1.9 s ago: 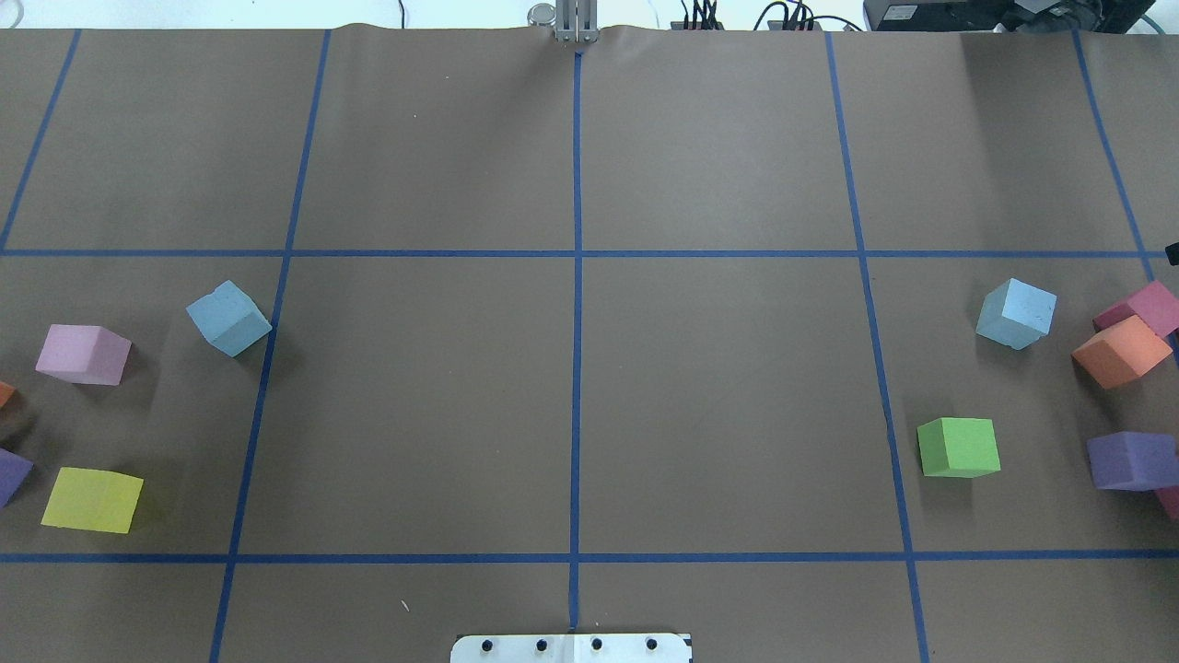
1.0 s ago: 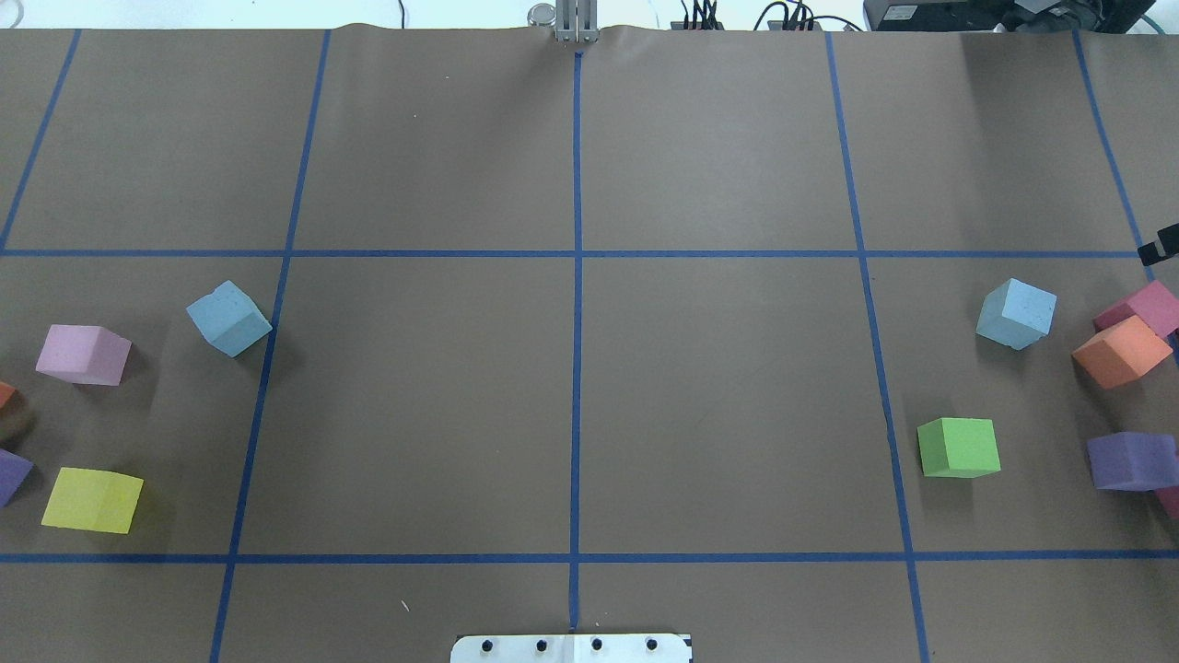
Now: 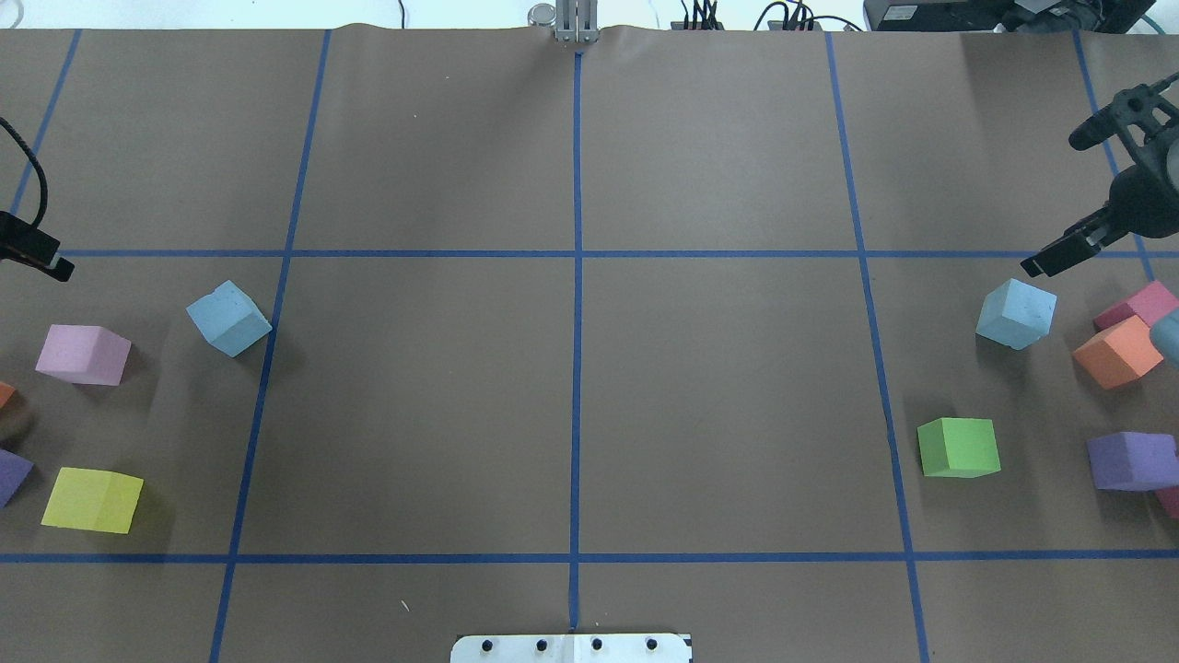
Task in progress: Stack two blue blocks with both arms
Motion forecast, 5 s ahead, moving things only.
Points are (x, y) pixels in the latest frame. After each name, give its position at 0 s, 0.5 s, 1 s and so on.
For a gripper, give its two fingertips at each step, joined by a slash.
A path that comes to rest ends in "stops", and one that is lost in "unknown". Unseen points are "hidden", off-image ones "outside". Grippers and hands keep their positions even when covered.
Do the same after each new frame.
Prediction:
robot's left gripper: outside/(66, 272) (94, 276)/(160, 286) (168, 284)/(231, 299) (194, 285)/(256, 304) (206, 287)/(267, 307) (205, 281)/(263, 307) (200, 274)/(258, 303) stops
robot's right gripper: (1030, 267)/(1081, 230) (996, 274)/(1042, 233) (986, 284)/(1027, 241) (993, 294)/(1031, 249) (997, 299)/(1032, 254) (994, 297)/(1028, 251) (993, 299)/(1024, 250) (989, 311)/(1016, 260) (986, 322)/(1012, 272) stops

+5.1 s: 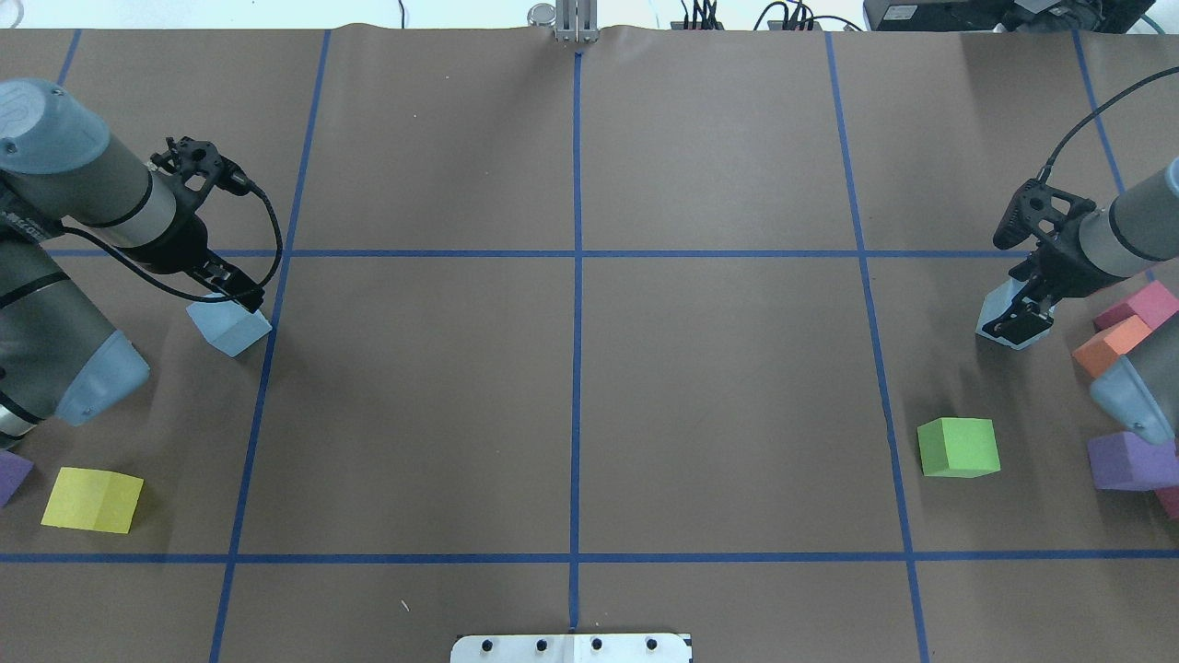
robot's left gripper: (200, 271)/(254, 304) (200, 272)/(253, 304) (196, 267)/(250, 300) (194, 262)/(248, 296) (203, 275)/(256, 309) (211, 281)/(263, 317) (212, 281)/(264, 317) (210, 281)/(262, 317) (203, 288)/(255, 323) (205, 295)/(250, 325) (213, 301)/(245, 321)

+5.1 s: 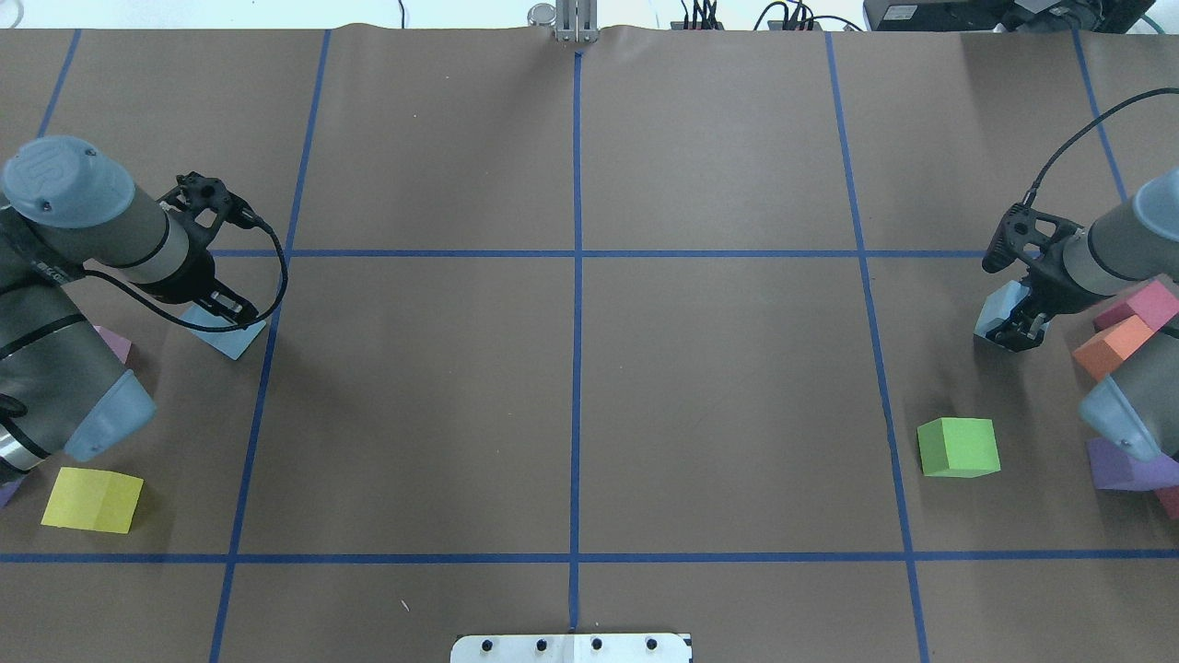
light blue block: (225, 320) (231, 314) (262, 298) (304, 280) (331, 266) (344, 259) (342, 257) (337, 256) (335, 256) (337, 256) (347, 256)
light blue block: (1011, 315) (1011, 311) (1000, 282) (923, 260) (797, 263) (673, 278) (613, 303) (576, 330) (571, 344) stops
robot's left gripper: (213, 301)/(246, 320) (219, 294)/(251, 313) (241, 282)/(280, 296) (286, 263)/(332, 268) (313, 250)/(361, 249) (324, 247)/(372, 242) stops
robot's right gripper: (995, 336)/(1011, 300) (991, 335)/(1006, 300) (990, 306)/(1010, 271) (900, 266)/(933, 238) (763, 266)/(805, 249) (639, 277)/(686, 269) (575, 306)/(621, 304) (553, 331)/(599, 330) (551, 344)/(597, 342) (551, 347)/(603, 342) (550, 315)/(620, 312)

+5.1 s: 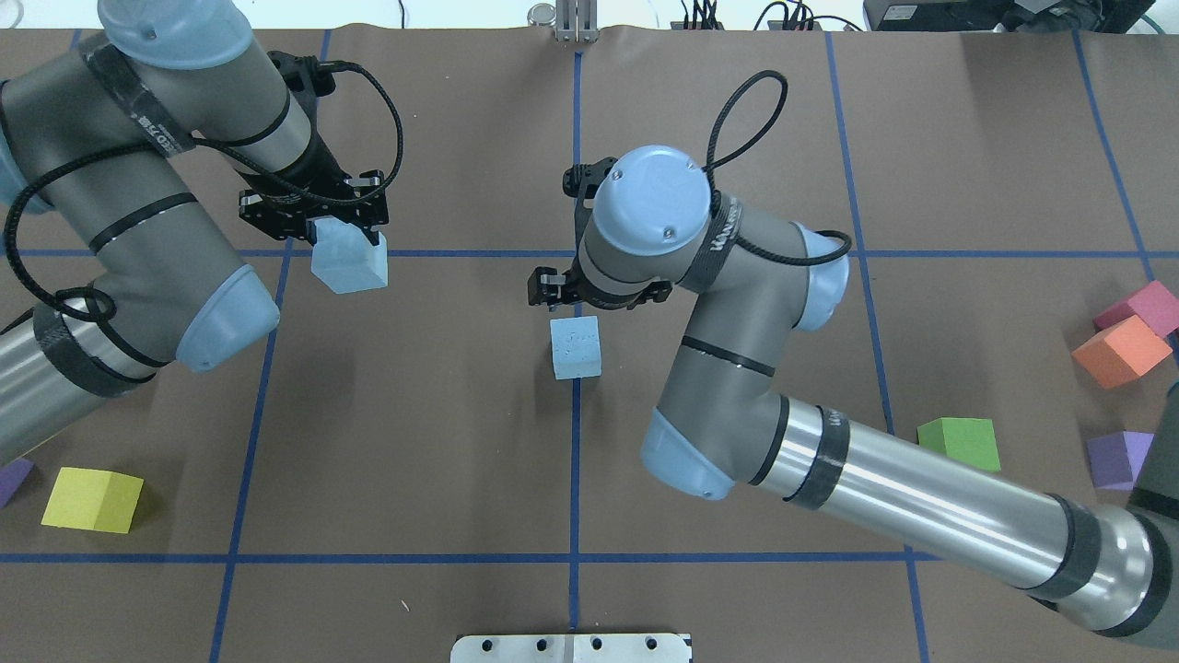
light blue block: (348, 256) (433, 270) (529, 296) (557, 320) (563, 323) stops
robot's left gripper: (327, 245)/(374, 238) (418, 250)/(464, 240) (503, 285)/(549, 277) (531, 309)/(578, 302) (542, 317)/(588, 312) (540, 314)/(589, 308) (527, 303)/(600, 294) (501, 278)/(577, 268) (357, 239)/(434, 237) (107, 162)/(185, 187) outside
robot's right gripper: (559, 303)/(630, 301) (652, 245)/(722, 241) (701, 231)/(769, 225) (710, 233)/(779, 227) (712, 234)/(780, 227) (716, 235)/(784, 228) (717, 234)/(785, 228) (733, 227)/(801, 220) (821, 204)/(891, 195) (1046, 184)/(1119, 172) outside

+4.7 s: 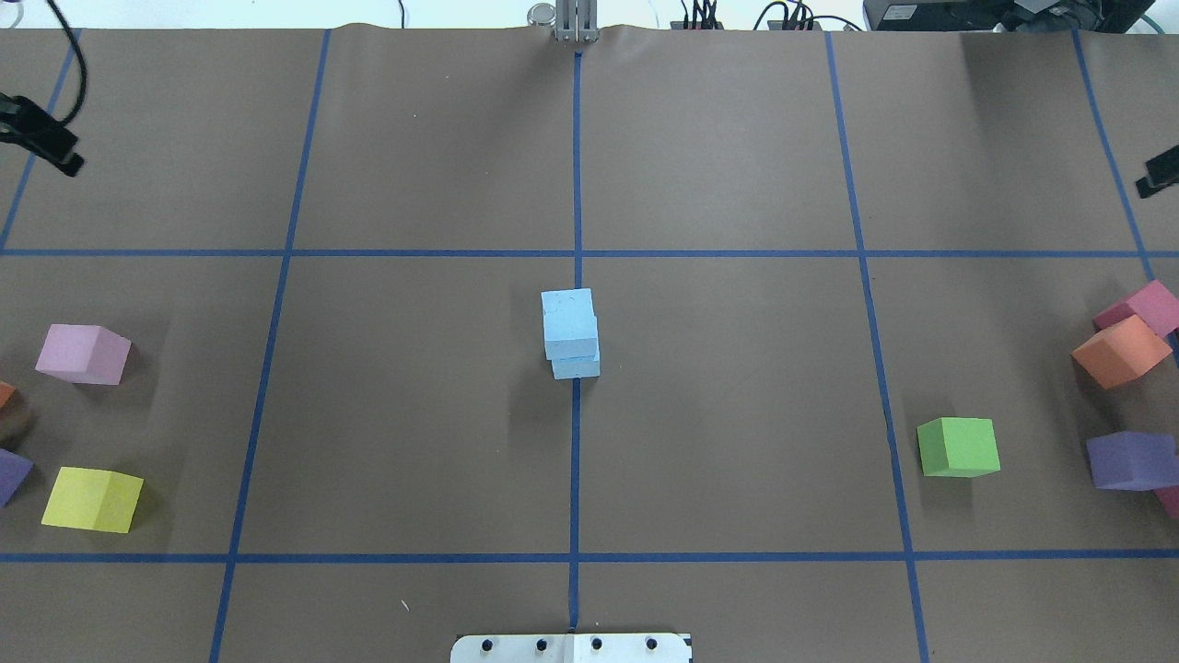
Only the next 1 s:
robot's left gripper: outside/(78, 170) outside outside
robot's right gripper: (1140, 190)/outside outside outside

